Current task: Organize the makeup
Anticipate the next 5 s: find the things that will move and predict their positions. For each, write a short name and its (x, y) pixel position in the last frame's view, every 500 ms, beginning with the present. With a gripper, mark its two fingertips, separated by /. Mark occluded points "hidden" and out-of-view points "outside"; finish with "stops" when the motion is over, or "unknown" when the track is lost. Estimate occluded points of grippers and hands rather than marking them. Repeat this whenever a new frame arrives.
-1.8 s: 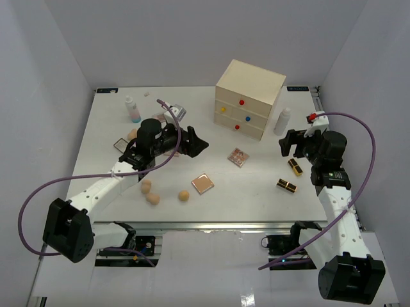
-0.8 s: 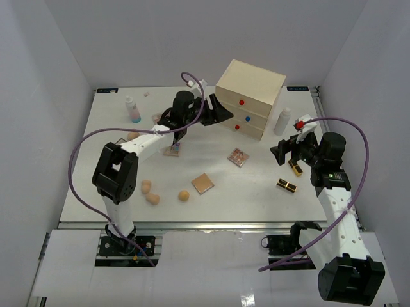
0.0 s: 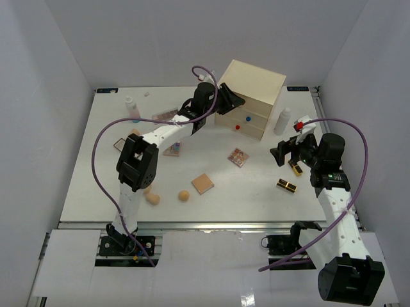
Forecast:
cream drawer cabinet: (249, 100) (249, 100) (249, 100) (249, 100) (249, 100) (249, 100) (249, 100) (244, 99) (239, 104) stops
wide drawer with red knob: (248, 91) (248, 91) (248, 91) (244, 99) (244, 100) (244, 100) (244, 100) (242, 100) (237, 107) stops
robot's left gripper: (238, 104)/(244, 101) (239, 105)/(244, 102) (242, 104)/(244, 103) (236, 111)/(238, 110) (236, 112)/(238, 111) (237, 113)/(239, 112) (237, 113)/(239, 112) (238, 115)/(240, 114) (230, 125)/(232, 124) stops
robot's right gripper: (271, 149)/(290, 138) (271, 149)/(290, 138) (271, 149)/(290, 138) (271, 141)/(290, 132) (276, 102)/(288, 108) (278, 105)/(290, 112) (270, 98)/(280, 106) (274, 92)/(275, 93) (271, 102)/(271, 102) (273, 90)/(283, 92) (239, 98)/(249, 86)

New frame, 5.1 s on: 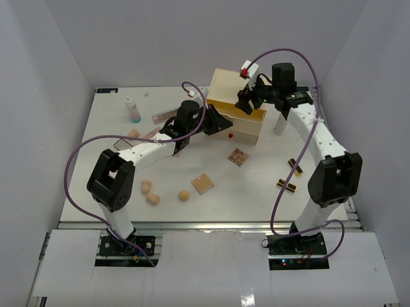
robot's left gripper: (230, 126)/(232, 125) (230, 125)/(232, 125) (225, 121)/(227, 121) (221, 126)/(223, 126) (225, 128)/(230, 127) (222, 132)/(235, 131) (211, 123)/(225, 129) (172, 130)/(191, 139) (165, 131)/(185, 139) stops
robot's right gripper: (235, 105)/(244, 92) (232, 105)/(239, 94) (230, 98)/(234, 91) (228, 98)/(235, 90) (231, 100)/(241, 88) (247, 96)/(260, 82) (278, 121)/(292, 106) (289, 133)/(304, 123) (276, 123)/(291, 116) (276, 126)/(287, 122) (277, 124)/(285, 122)

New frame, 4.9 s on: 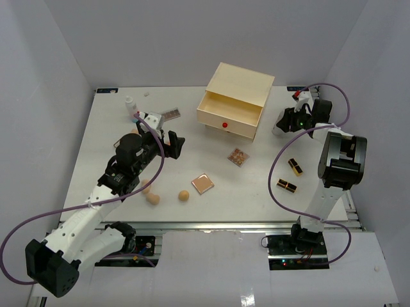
white bottle: (280, 122) (281, 122) (280, 123) (278, 121) (276, 120) hidden hidden hidden (231, 103) stops
robot's left gripper: (163, 130)/(183, 138) (164, 131)/(184, 138) (164, 130)/(184, 138) (164, 130)/(184, 138) (165, 130)/(185, 138) (165, 130)/(184, 138) (164, 130)/(184, 138) (162, 129)/(182, 137) (154, 128)/(174, 132) (129, 124)/(147, 119) (122, 125)/(139, 122)
robot's right gripper: (277, 124)/(285, 122) (276, 125)/(285, 121) (272, 125)/(283, 121) (275, 126)/(283, 123) (269, 121)/(278, 115) (258, 106)/(267, 96) (241, 116)/(247, 105) (236, 113)/(243, 96) (225, 106)/(236, 89) (245, 127)/(250, 110) (246, 127)/(250, 108)

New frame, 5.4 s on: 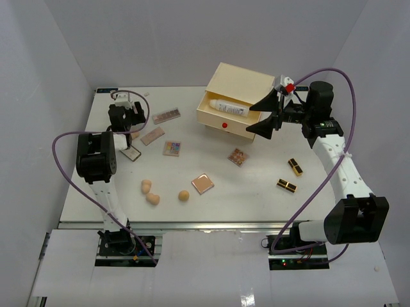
pink and blue bottle: (133, 109) (134, 108) (150, 97) (200, 88) (230, 106) hidden hidden hidden (230, 118) stops
robot's left gripper: (126, 112)/(142, 110) (130, 108)/(139, 107) (138, 86)/(147, 88) (210, 82)/(216, 94) (233, 100)/(233, 111) (235, 96)/(234, 110) (235, 93)/(234, 110) (231, 83)/(237, 103) (190, 96)/(192, 97) (206, 132)/(206, 132) (215, 139)/(215, 139)
robot's right gripper: (246, 127)/(250, 108) (246, 127)/(250, 108) (249, 127)/(253, 108) (257, 121)/(266, 102) (270, 114)/(282, 97) (269, 114)/(282, 97) (270, 115)/(282, 98) (269, 117)/(280, 99) (255, 95)/(270, 85) (262, 81)/(277, 84) (260, 66)/(275, 67)

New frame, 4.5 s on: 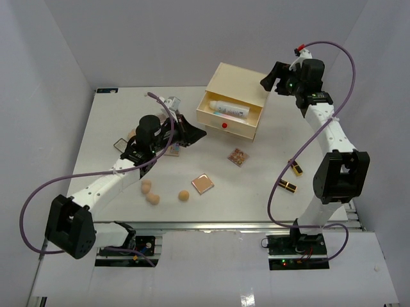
wide drawer with red knob: (231, 109) (231, 109) (231, 109) (231, 108) (233, 103) (237, 96) (240, 90) stops
white bottle: (229, 108) (229, 108) (229, 108) (230, 107) (232, 102) (234, 97) hidden hidden hidden hidden hidden
pink and blue bottle: (230, 118) (230, 118) (230, 118) (230, 116) (232, 111) (234, 104) hidden hidden hidden hidden hidden
robot's left gripper: (206, 132)/(206, 132) (214, 138)/(214, 138) (220, 136)/(220, 136) (224, 130)/(224, 130) (229, 126)/(229, 126) (235, 116)/(235, 116) (239, 108)/(240, 108) (229, 116)/(234, 117) (211, 112)/(218, 113) (209, 110)/(218, 110) (212, 107)/(217, 107)
robot's right gripper: (262, 81)/(277, 84) (261, 66)/(277, 68) (250, 71)/(262, 67) (251, 71)/(259, 67) (251, 71)/(258, 67) (251, 72)/(257, 68) (252, 72)/(258, 68) (249, 73)/(259, 67) (258, 71)/(269, 67) stops

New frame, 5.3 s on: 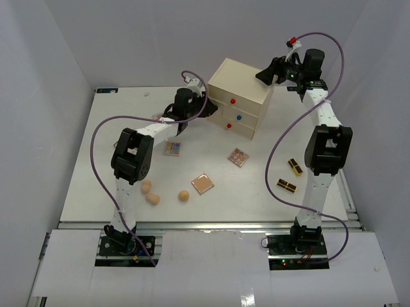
small drawer with yellow knob: (222, 98) (217, 105) (212, 114) stops
robot's left gripper: (213, 108)/(217, 108) (210, 115)/(213, 115) (204, 126)/(207, 127) (201, 128)/(211, 129) (196, 120)/(209, 123) (170, 119)/(188, 126) (162, 130)/(181, 137) (162, 130)/(181, 136) (162, 129)/(181, 136) (151, 127)/(172, 132) (127, 131)/(150, 132)
robot's right gripper: (256, 75)/(268, 70) (258, 74)/(269, 70) (258, 75)/(270, 71) (260, 72)/(274, 67) (265, 65)/(281, 54) (237, 131)/(247, 114) (232, 160)/(243, 145) (232, 164)/(244, 149) (230, 167)/(238, 151) (209, 199)/(200, 179) (193, 203)/(184, 185)

